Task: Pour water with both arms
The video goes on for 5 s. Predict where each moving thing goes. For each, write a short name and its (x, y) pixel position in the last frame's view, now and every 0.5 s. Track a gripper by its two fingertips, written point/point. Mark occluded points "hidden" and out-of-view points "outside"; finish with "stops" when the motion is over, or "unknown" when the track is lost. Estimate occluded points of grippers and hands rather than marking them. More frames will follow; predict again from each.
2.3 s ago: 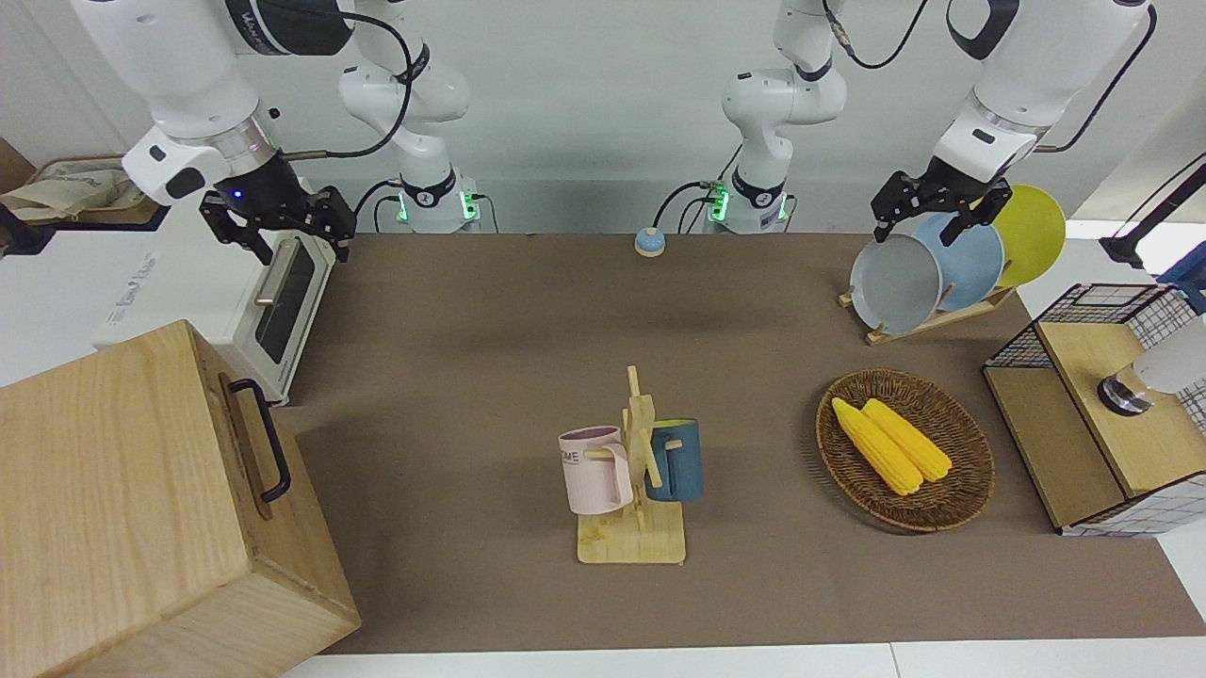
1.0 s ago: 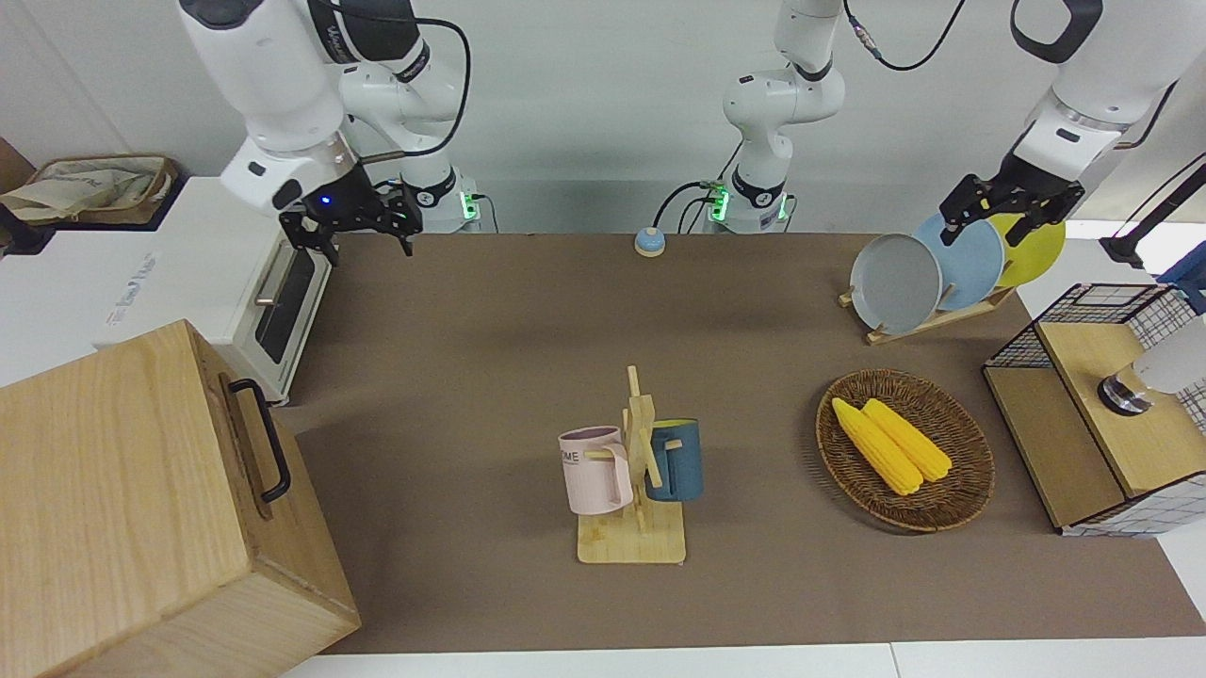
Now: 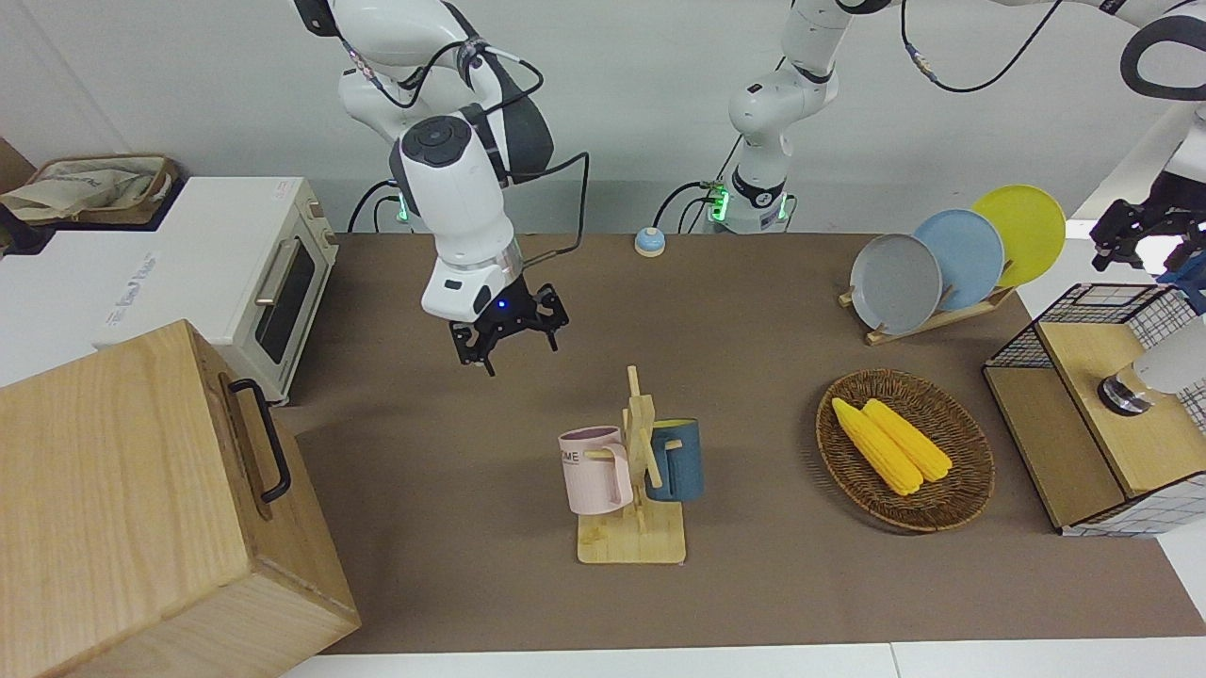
pink mug: (596, 469) (596, 469) (596, 469) (596, 469) (597, 468) (596, 466) (586, 466) (563, 464) (536, 460) (514, 452) (472, 423)
white bottle with metal cap: (1166, 365) (1166, 365) (1166, 365) (1167, 365) (1169, 365) (1172, 365) (1183, 357) (1196, 335) (1178, 315) (1133, 292) (1061, 283)
left gripper: (492, 375)/(556, 348) (509, 408)/(568, 381) (526, 441)/(580, 413) (541, 464)/(586, 437) (553, 465)/(579, 444) (559, 466)/(573, 449) (547, 468)/(562, 451) (524, 467)/(539, 449) (497, 464)/(513, 445) (474, 457)/(490, 438) (436, 427)/(451, 410)
right gripper: (1099, 269)/(1168, 271) (1109, 302)/(1174, 299) (1120, 336)/(1180, 328) (1129, 360)/(1181, 348) (1134, 367)/(1176, 352) (1140, 371)/(1174, 354) (1156, 361)/(1188, 345) (1180, 336)/(1203, 321) (1155, 319)/(1182, 304) (1094, 305)/(1131, 289) (1018, 296)/(1054, 279)

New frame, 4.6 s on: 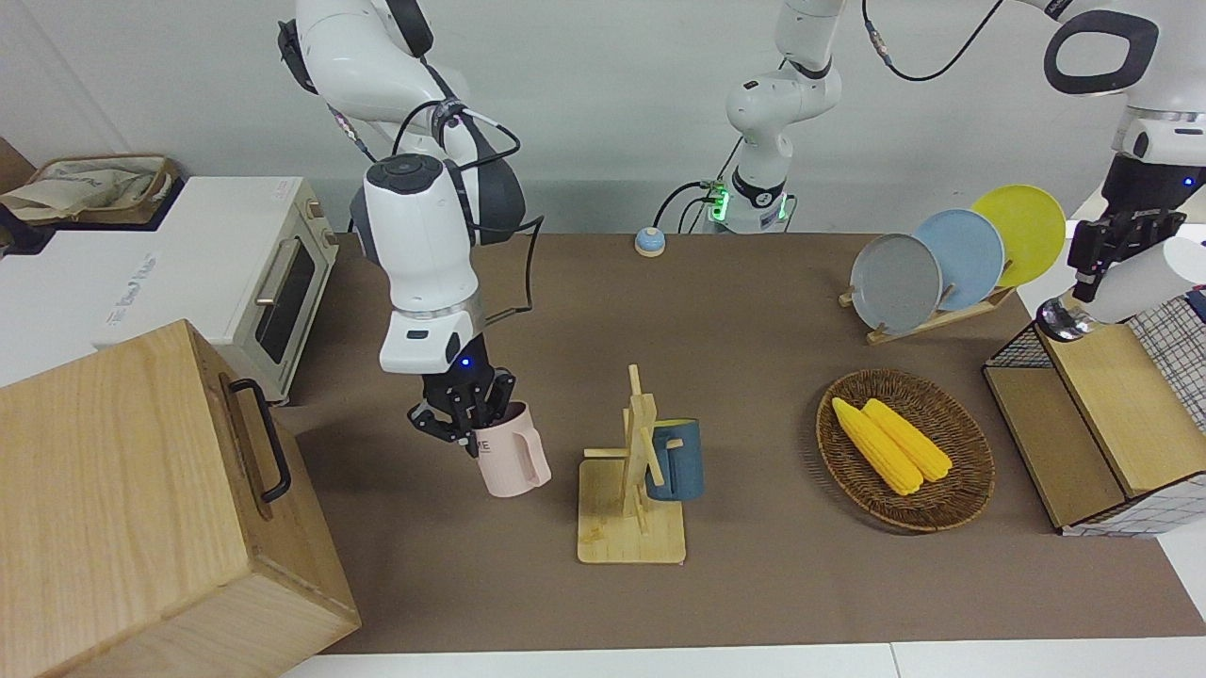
pink mug: (511, 450) (463, 417) (482, 371) (558, 341) (621, 322) (669, 320) (699, 325) (708, 327) stops
white bottle with metal cap: (1123, 286) (1045, 283) (959, 269) (894, 269) (858, 265) (846, 264) (846, 264) (845, 264) (844, 264) (825, 264) (791, 250)
left gripper: (471, 454)/(486, 435) (427, 420)/(442, 403) (454, 373)/(469, 362) (535, 341)/(549, 333) (597, 317)/(610, 312) (647, 313)/(660, 310) (676, 316)/(689, 314) (679, 318)/(700, 317) (671, 321)/(704, 321) (639, 306)/(677, 315) (537, 294)/(594, 303)
right gripper: (1082, 301)/(1119, 284) (1002, 294)/(1038, 277) (920, 283)/(955, 267) (856, 279)/(895, 266) (823, 274)/(864, 263) (812, 273)/(854, 262) (812, 273)/(854, 262) (811, 273)/(853, 262) (811, 273)/(852, 262) (792, 272)/(834, 262) (762, 254)/(804, 248)

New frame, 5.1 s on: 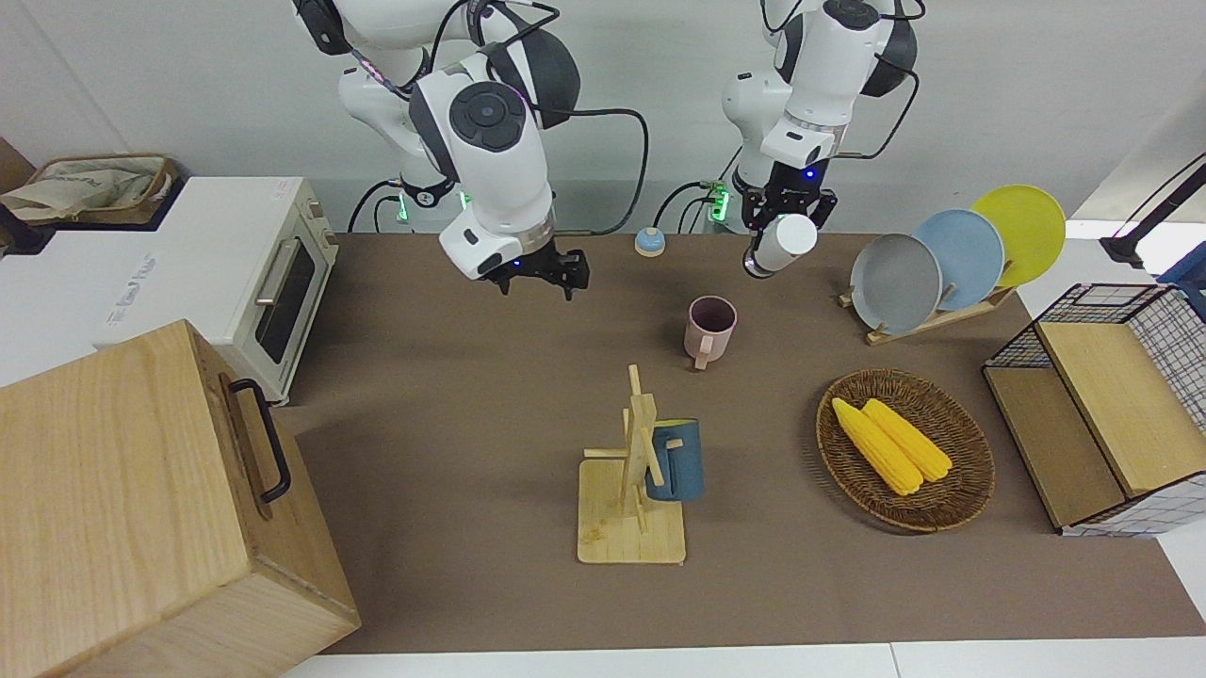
white bottle with metal cap: (782, 245) (765, 240) (748, 235) (736, 242) (729, 254) stops
left gripper: (505, 292)/(569, 299) (432, 304)/(500, 305) (359, 315)/(431, 310) (326, 315)/(400, 309) (324, 311)/(400, 305) (317, 308)/(394, 303) (301, 308)/(377, 303) (289, 306)/(365, 302) (286, 301)/(364, 299) (282, 289)/(361, 287) (280, 283)/(359, 280)
right gripper: (754, 249)/(795, 243) (738, 244)/(780, 241) (722, 239)/(764, 238) (711, 244)/(753, 244) (704, 253)/(746, 254) stops

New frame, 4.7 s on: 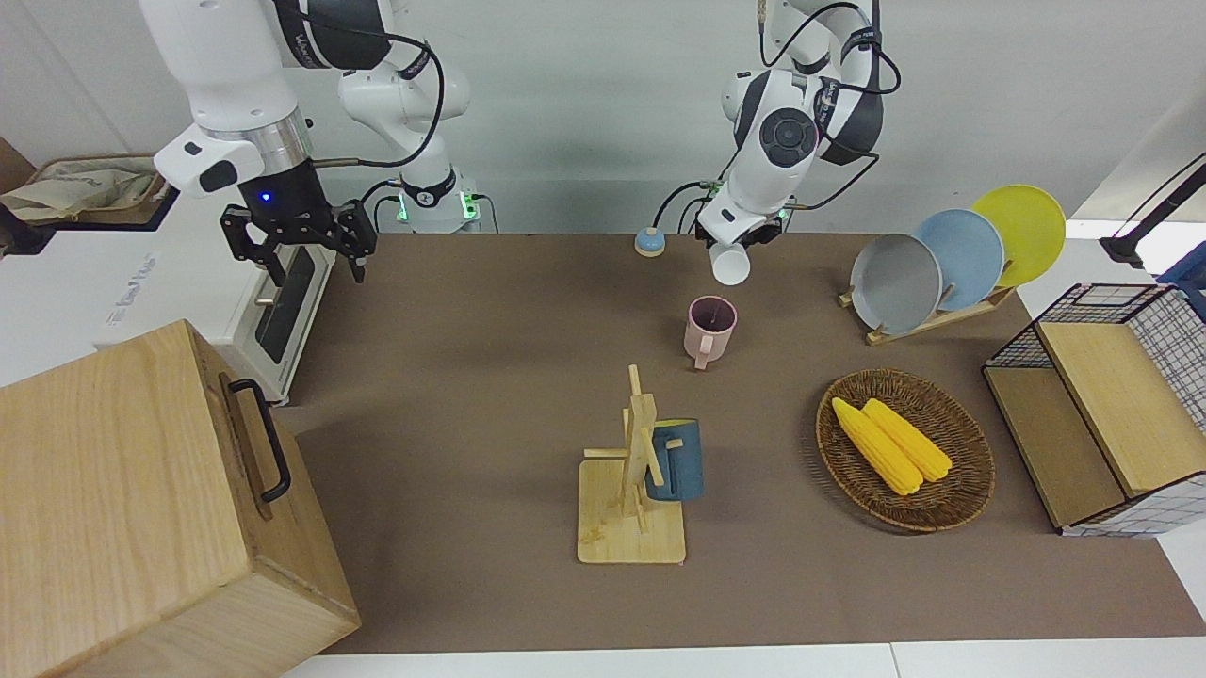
white bottle with metal cap: (727, 260) (727, 258) (728, 258) (729, 258) (730, 259) (737, 261) (770, 273) (805, 281) (828, 284) (841, 286) (852, 290)
right gripper: (707, 252)/(744, 254) (705, 251)/(744, 252) (704, 252)/(745, 254) (703, 254)/(746, 256) (703, 257)/(747, 259) (709, 264)/(753, 261) (741, 278)/(783, 272) (773, 289)/(814, 279) (794, 293)/(835, 282) (807, 296)/(848, 285) (818, 299)/(857, 288)

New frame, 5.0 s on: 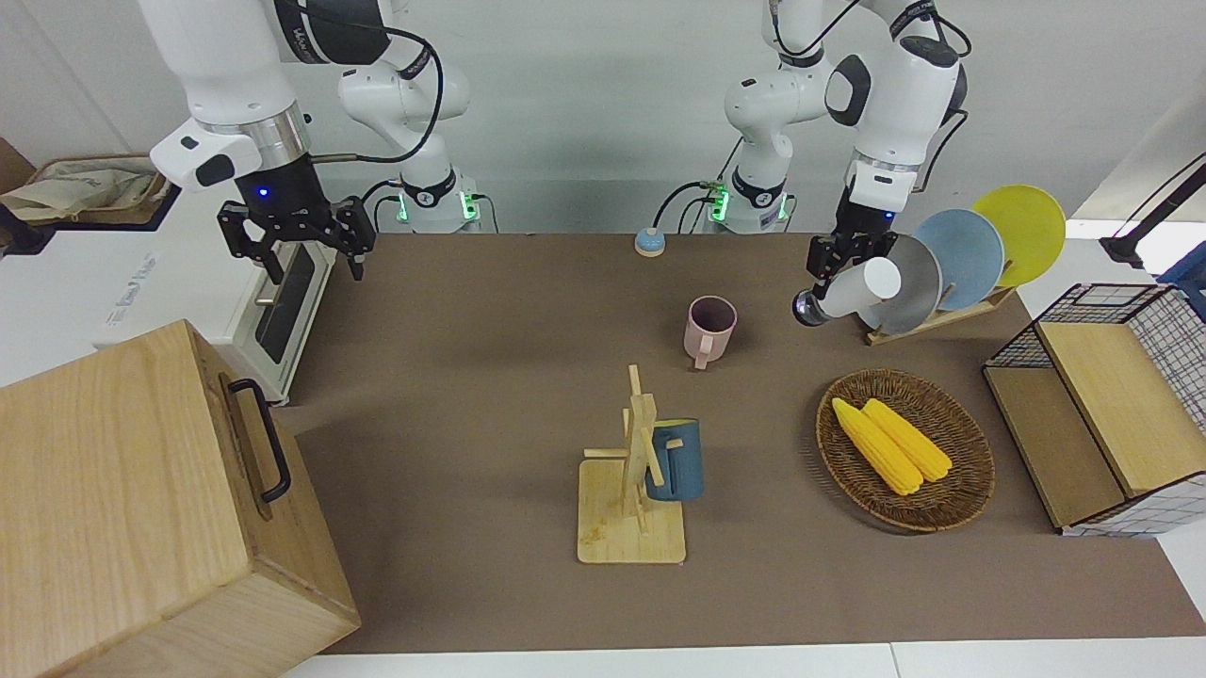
white bottle with metal cap: (852, 290) (935, 290) (1017, 290) (1100, 292) (1165, 304) (1186, 320) (1186, 335) (1179, 343) (1175, 349) stops
right gripper: (818, 299)/(857, 288) (897, 301)/(936, 288) (977, 303)/(1015, 288) (1057, 307)/(1094, 291) (1126, 315)/(1162, 299) (1151, 323)/(1186, 308) (1151, 336)/(1185, 321) (1145, 348)/(1179, 333) (1141, 354)/(1175, 339) (1140, 356)/(1178, 342) (1140, 348)/(1188, 337)

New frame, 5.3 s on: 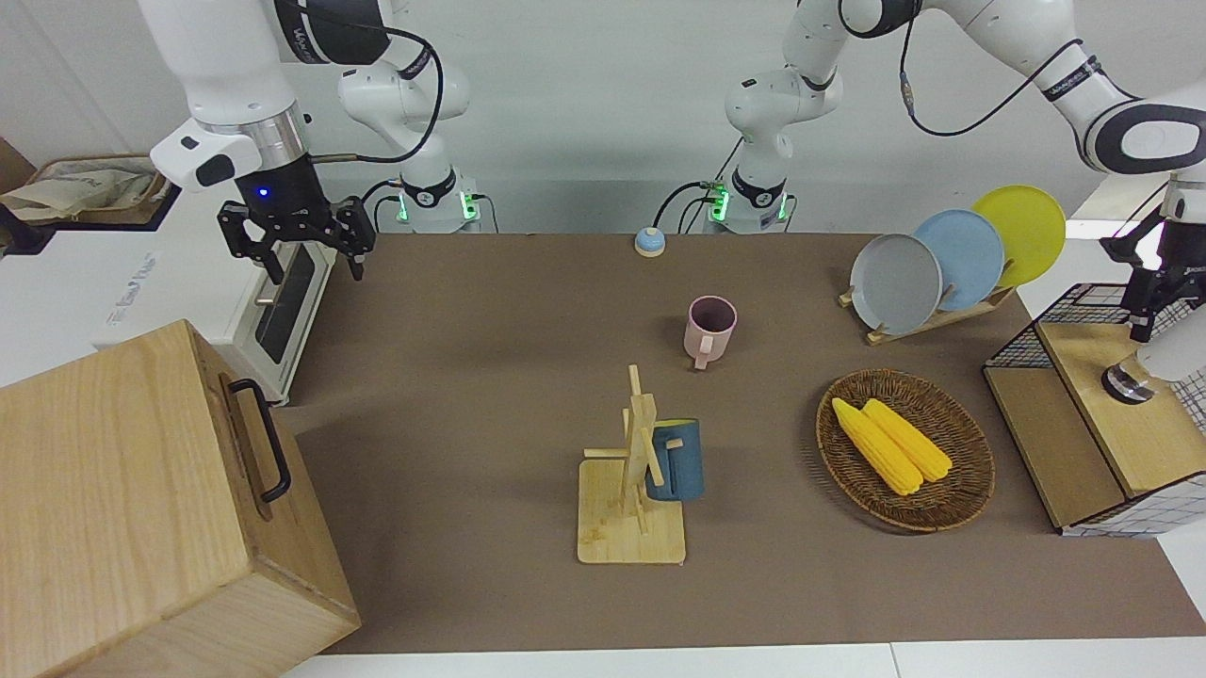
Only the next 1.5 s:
right gripper: (1140, 341)/(1197, 331) (1106, 300)/(1171, 297) (1051, 262)/(1120, 260) (980, 249)/(1046, 247)

